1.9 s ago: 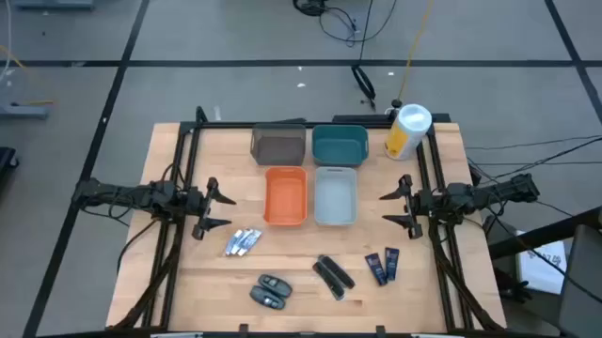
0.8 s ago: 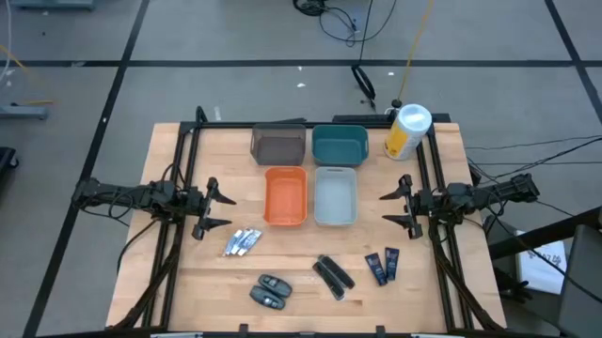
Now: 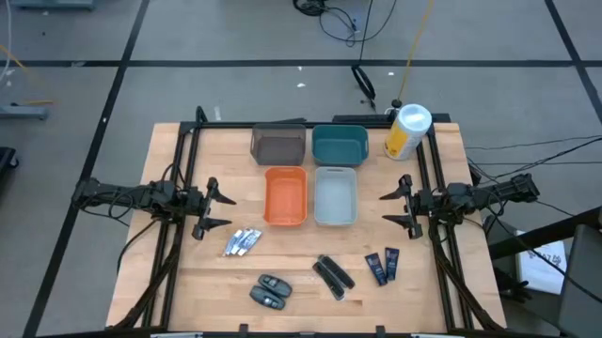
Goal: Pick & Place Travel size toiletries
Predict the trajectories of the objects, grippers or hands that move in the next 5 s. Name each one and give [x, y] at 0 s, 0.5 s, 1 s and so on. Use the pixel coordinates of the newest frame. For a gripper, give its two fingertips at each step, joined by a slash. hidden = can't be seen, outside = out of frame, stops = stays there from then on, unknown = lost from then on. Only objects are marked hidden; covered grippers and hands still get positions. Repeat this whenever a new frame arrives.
robot's right gripper: [382, 217]/[379, 200] [384, 214]/[380, 198] [391, 209]/[386, 194] [391, 202]/[388, 187] [386, 212]/[382, 194] [365, 240]/[368, 225] [384, 263]/[395, 255] [388, 262]/[400, 257] [386, 264]/[397, 260] [392, 262]/[401, 258] [393, 260]/[399, 256]

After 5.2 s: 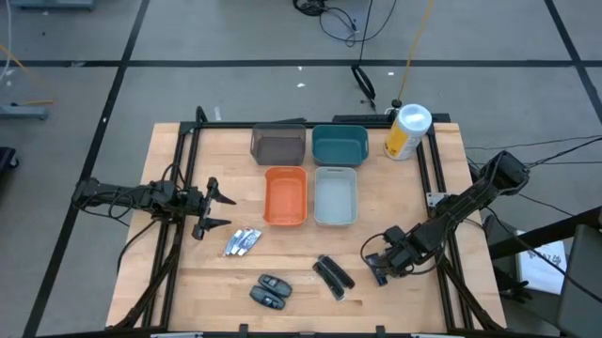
dark blue tube: hidden [389, 247] [381, 241] [366, 229] [357, 218] [348, 210] [340, 195] [341, 167] [345, 141] stops
robot's right gripper: [392, 259]/[398, 255] [384, 251]/[389, 248] [374, 247]/[379, 243] [359, 233]/[363, 227] [350, 221]/[353, 215] [343, 209]/[346, 203] [334, 200]/[337, 193] [333, 163]/[337, 157] [340, 135]/[344, 130] stops

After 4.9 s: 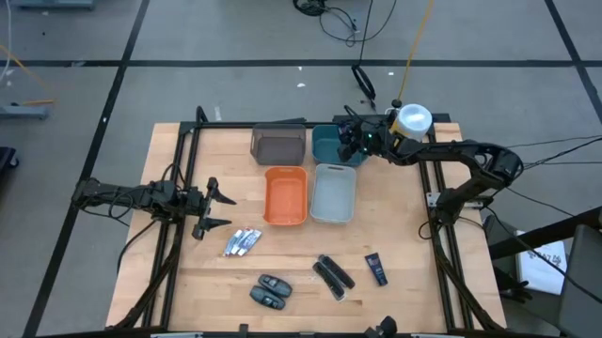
robot's right gripper: [339, 135]/[343, 132] [337, 138]/[346, 132] [334, 150]/[341, 141] [354, 197]/[360, 185] [376, 250]/[384, 241] [370, 275]/[378, 266] [372, 277]/[380, 268] [371, 273]/[380, 264] [378, 280]/[386, 270] [373, 273]/[380, 263] [373, 272]/[379, 262]

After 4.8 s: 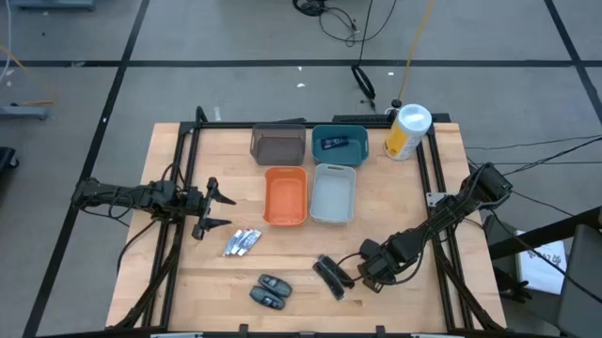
dark blue tube: hidden hidden hidden hidden hidden [357, 253] [351, 246] [344, 231] [337, 219] [336, 195] [337, 175]
robot's right gripper: [372, 272]/[379, 262] [373, 270]/[378, 263] [372, 267]/[375, 259] [368, 262]/[371, 255] [362, 261]/[365, 253] [355, 257]/[357, 249] [347, 252]/[349, 244] [340, 235]/[341, 225] [330, 222]/[331, 213] [329, 196]/[331, 187] [331, 176]/[334, 168]

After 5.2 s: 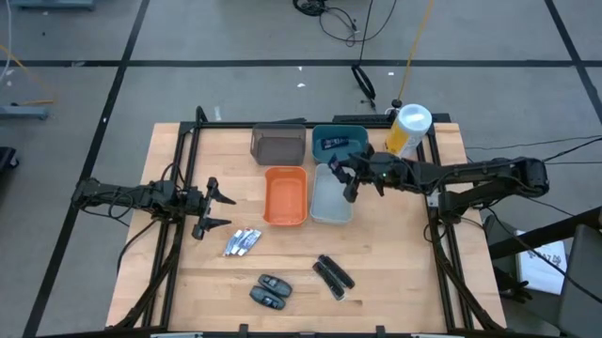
dark blue tube: [338, 169] [342, 157] [344, 146] [346, 143] [348, 139] [344, 143] [343, 147] [343, 148] [343, 149] [341, 155] [341, 155]
robot's right gripper: [332, 169]/[336, 162] [336, 156]/[340, 149] [337, 143]/[341, 137] [337, 137]/[342, 132] [343, 134]/[348, 130] [337, 137]/[343, 132] [340, 143]/[345, 139] [342, 144]/[347, 140] [343, 142]/[348, 137] [339, 142]/[348, 133] [332, 145]/[339, 136]

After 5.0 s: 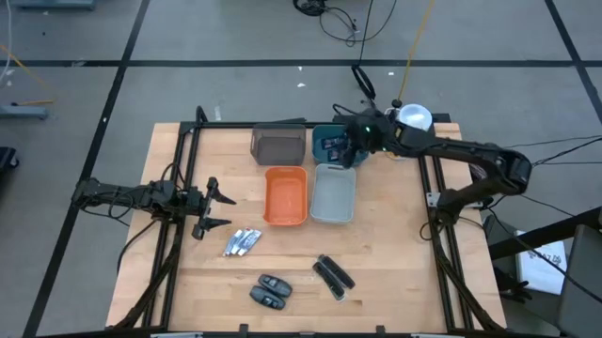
robot's left gripper: [237, 204]/[233, 222] [237, 204]/[233, 222] [236, 199]/[233, 217] [236, 200]/[232, 216] [239, 198]/[237, 211] [241, 212]/[244, 224] [226, 233]/[236, 243] [222, 234]/[234, 244] [223, 235]/[230, 241] [225, 234]/[229, 238] [238, 229]/[241, 233]
robot's right gripper: [332, 145]/[339, 136] [335, 192]/[336, 178] [362, 214]/[359, 200] [375, 221]/[370, 208] stops

